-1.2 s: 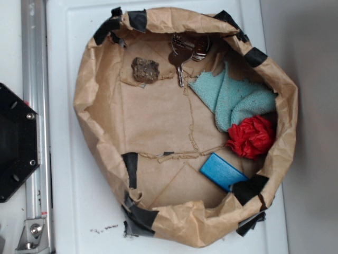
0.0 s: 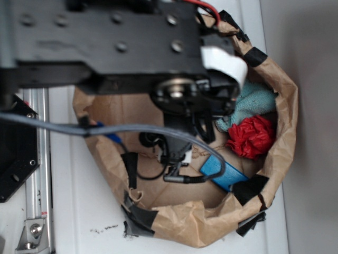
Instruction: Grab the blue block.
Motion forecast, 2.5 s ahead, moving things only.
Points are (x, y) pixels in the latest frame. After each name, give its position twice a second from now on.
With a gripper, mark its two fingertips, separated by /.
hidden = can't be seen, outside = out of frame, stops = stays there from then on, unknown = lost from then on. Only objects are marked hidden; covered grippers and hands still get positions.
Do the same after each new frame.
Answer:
blue block: (224, 174) (224, 174) (224, 174) hidden hidden (195, 139)
crumpled red paper: (251, 137) (251, 137) (252, 139) (256, 144) (256, 146) (253, 146)
robot's right gripper: (181, 90)/(177, 150) (202, 119)/(187, 168) (220, 147)/(197, 191) (233, 171)/(206, 208) (238, 177)/(220, 206) (207, 133)/(199, 173)

